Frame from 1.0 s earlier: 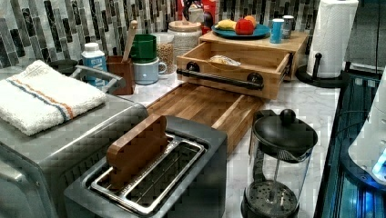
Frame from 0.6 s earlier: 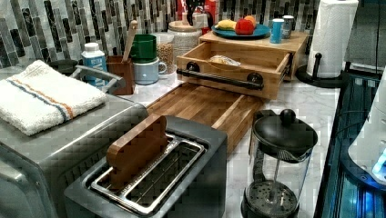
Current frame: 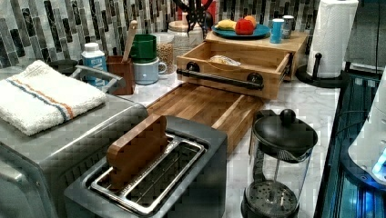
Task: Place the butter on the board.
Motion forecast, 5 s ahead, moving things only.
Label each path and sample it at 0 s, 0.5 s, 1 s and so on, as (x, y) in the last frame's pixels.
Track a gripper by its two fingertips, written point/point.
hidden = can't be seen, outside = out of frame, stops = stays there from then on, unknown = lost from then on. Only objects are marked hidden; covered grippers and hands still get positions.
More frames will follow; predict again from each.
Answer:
stick of butter: (195, 36) (202, 61) (209, 85) (202, 97) (195, 103) (201, 114) (207, 121) (213, 123) stops
robot gripper: (188, 36)/(204, 36) (195, 60)/(211, 62) (201, 84)/(218, 87) (194, 96)/(210, 100) (187, 103)/(203, 107) (192, 114)/(209, 118) (195, 121)/(218, 125) (194, 121)/(229, 125) (191, 119)/(226, 123) (188, 117)/(223, 122) (187, 117)/(221, 122)

